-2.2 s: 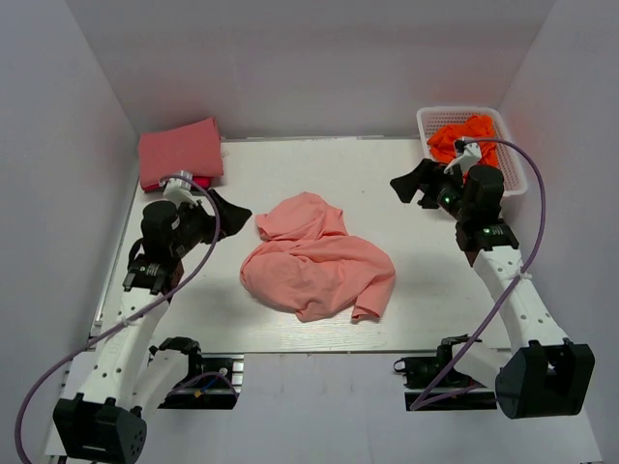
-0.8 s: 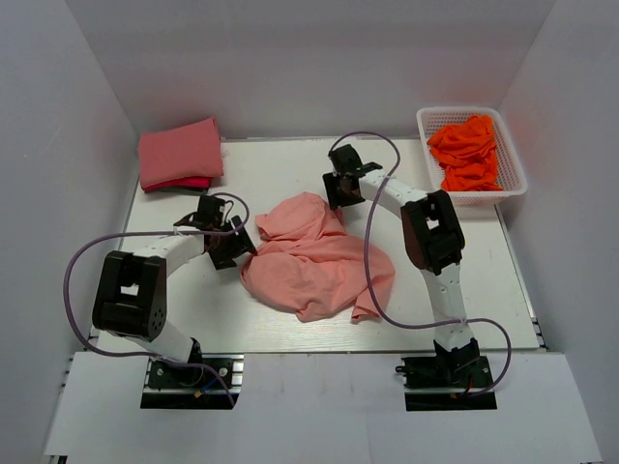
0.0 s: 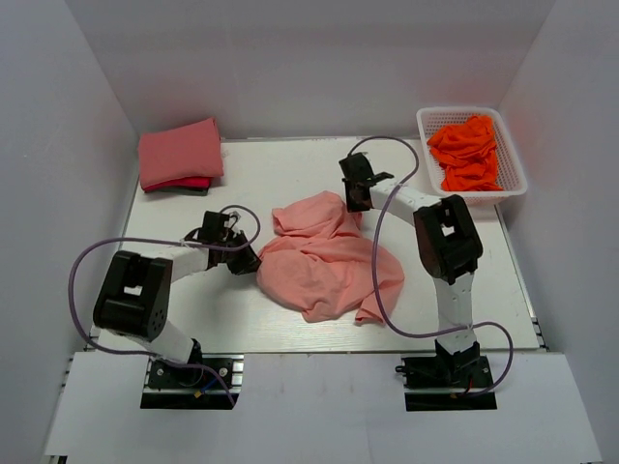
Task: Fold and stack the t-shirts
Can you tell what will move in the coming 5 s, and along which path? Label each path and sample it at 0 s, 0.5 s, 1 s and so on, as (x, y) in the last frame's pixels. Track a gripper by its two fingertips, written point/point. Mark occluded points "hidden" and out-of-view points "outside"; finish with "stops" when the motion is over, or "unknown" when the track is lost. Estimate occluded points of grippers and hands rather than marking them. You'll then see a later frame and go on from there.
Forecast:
salmon pink t-shirt: (331, 260) (323, 231) (311, 197) (309, 169) (318, 186) (318, 209) (315, 221) (316, 218) stops
robot's left gripper: (264, 267)/(264, 267) (237, 212)/(237, 212) (226, 165)/(226, 165) (197, 124)/(197, 124) (178, 126)/(178, 126) (212, 144)/(212, 144) (245, 179)/(245, 179) (241, 159)/(266, 149) (217, 195)/(244, 180) (194, 286)/(215, 263) (199, 277)/(210, 260)
robot's right gripper: (358, 207)/(358, 207) (390, 188)/(390, 188) (415, 153)/(415, 153) (451, 121)/(451, 121) (495, 124)/(495, 124) (469, 139)/(469, 139) (423, 162)/(423, 162) (389, 138)/(418, 137) (385, 161)/(415, 162) (384, 229)/(413, 235) (386, 232)/(414, 239)

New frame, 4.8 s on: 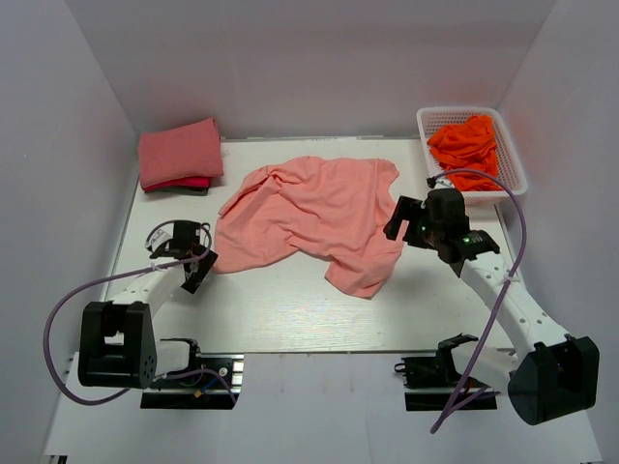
salmon pink t-shirt: (317, 217) (317, 217) (317, 217) (317, 217) (313, 212) (307, 204) (317, 202) (327, 217) (325, 239) (318, 238) (323, 219)
robot's left gripper: (198, 283)/(211, 262) (207, 264)/(212, 257) (213, 265)/(213, 265) (212, 269)/(212, 269) (211, 254)/(211, 254) (185, 177)/(185, 177) (132, 115)/(132, 115) (78, 105)/(78, 105) (97, 127)/(97, 127) (173, 149)/(173, 149) (212, 150)/(212, 150)
robot's right gripper: (386, 229)/(414, 235) (388, 245)/(417, 252) (374, 277)/(404, 283) (363, 288)/(381, 294) (372, 282)/(372, 282) (416, 197)/(416, 197) (493, 130)/(493, 130) (567, 113)/(567, 113) (567, 99)/(567, 99) (446, 101)/(446, 101) (412, 111)/(412, 111)

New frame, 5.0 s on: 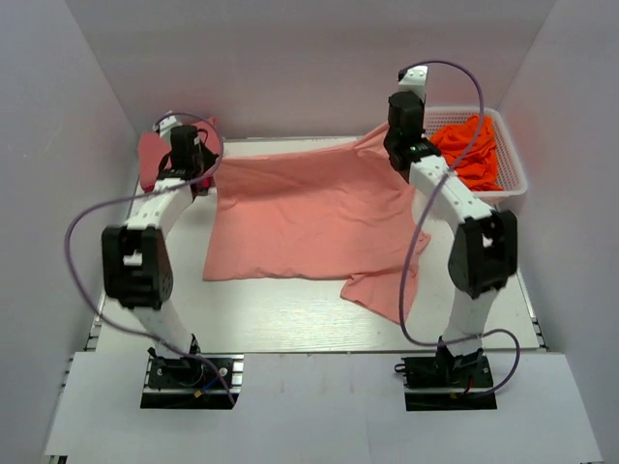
salmon pink t-shirt: (323, 219) (321, 215) (322, 221) (322, 227) (323, 231) stops
robot's left gripper: (208, 153)/(208, 153) (226, 139)/(226, 139) (222, 155)/(222, 155) (217, 178)/(217, 178) (199, 198)/(222, 182) (232, 179)/(254, 167) (226, 187)/(248, 175) (230, 168)/(254, 158) (207, 206)/(232, 190) (204, 241)/(229, 221) (203, 242)/(227, 223)
robot's right gripper: (415, 111)/(415, 111) (402, 114)/(402, 114) (409, 141)/(409, 141) (408, 205)/(408, 205) (399, 210)/(428, 217) (369, 168)/(395, 174) (374, 167)/(397, 176) (352, 157)/(378, 153) (361, 211)/(389, 207) (363, 218)/(375, 217) (365, 216)/(373, 216)

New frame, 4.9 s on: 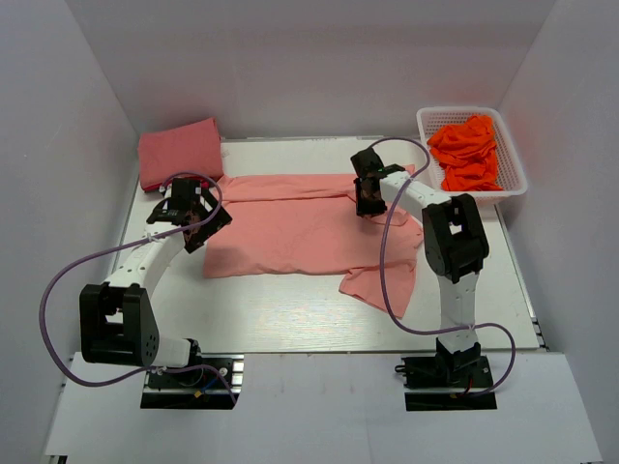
robot's left gripper: (203, 242)/(228, 222) (202, 242)/(227, 223) (203, 242)/(227, 223) (204, 244)/(229, 226) (202, 250)/(226, 230) (194, 285)/(214, 262) (208, 270)/(208, 270) (210, 270)/(210, 270) (210, 276)/(210, 276) (207, 281)/(207, 281) (207, 244)/(207, 244)
robot's right gripper: (364, 215)/(372, 215) (373, 215)/(373, 215) (372, 215)/(372, 215) (368, 219)/(368, 219) (352, 219)/(380, 216) (383, 282)/(413, 291) (388, 297)/(416, 312) (381, 305)/(402, 317) (397, 312)/(397, 312) (414, 325)/(414, 325) (388, 287)/(388, 287)

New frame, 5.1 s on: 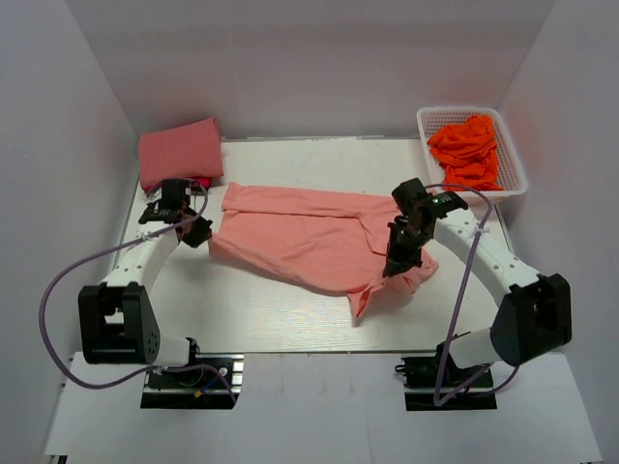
salmon pink t-shirt: (331, 238) (331, 226) (332, 220) (331, 215) (331, 209) (330, 213) (325, 228) (325, 225) (324, 219) stops
robot's left gripper: (209, 235)/(209, 235) (218, 198)/(218, 198) (222, 186)/(222, 186) (221, 185)/(221, 185) (221, 191)/(221, 191) (208, 217)/(208, 217) (202, 256)/(202, 256) (206, 243)/(206, 243) (213, 221)/(213, 221) (202, 221)/(220, 200) (231, 217)/(252, 198)
robot's right gripper: (386, 275)/(386, 275) (399, 226)/(399, 226) (407, 206)/(407, 206) (402, 190)/(402, 190) (404, 186)/(404, 186) (418, 213)/(418, 213) (429, 251)/(429, 251) (420, 221)/(420, 221) (414, 184)/(414, 184) (391, 183)/(417, 186) (410, 238)/(437, 241)

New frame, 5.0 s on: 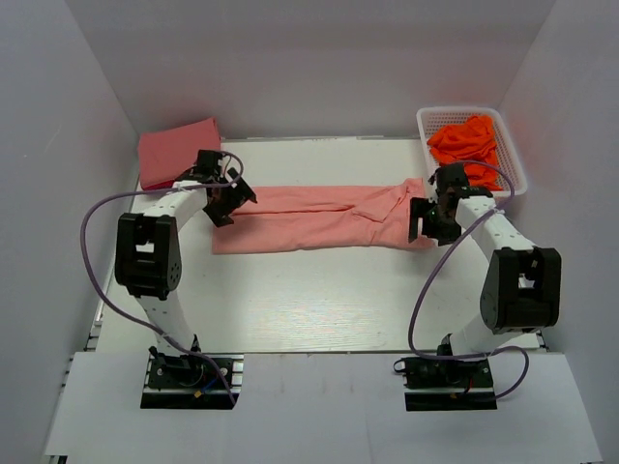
salmon pink t-shirt: (322, 218) (322, 218) (323, 218) (323, 222) (322, 225) (319, 229) stops
robot's left gripper: (233, 220)/(254, 201) (234, 233)/(255, 215) (229, 233)/(250, 215) (227, 234)/(248, 215) (224, 234)/(245, 215) (221, 237)/(242, 218) stops
robot's right gripper: (411, 240)/(439, 243) (415, 239)/(428, 239) (431, 242)/(431, 242) (436, 250)/(439, 251) (453, 241)/(466, 244) (441, 240)/(473, 245) (404, 219)/(431, 223) (360, 227)/(381, 232) (357, 231)/(379, 236) (352, 230)/(373, 236) (335, 188)/(356, 193)

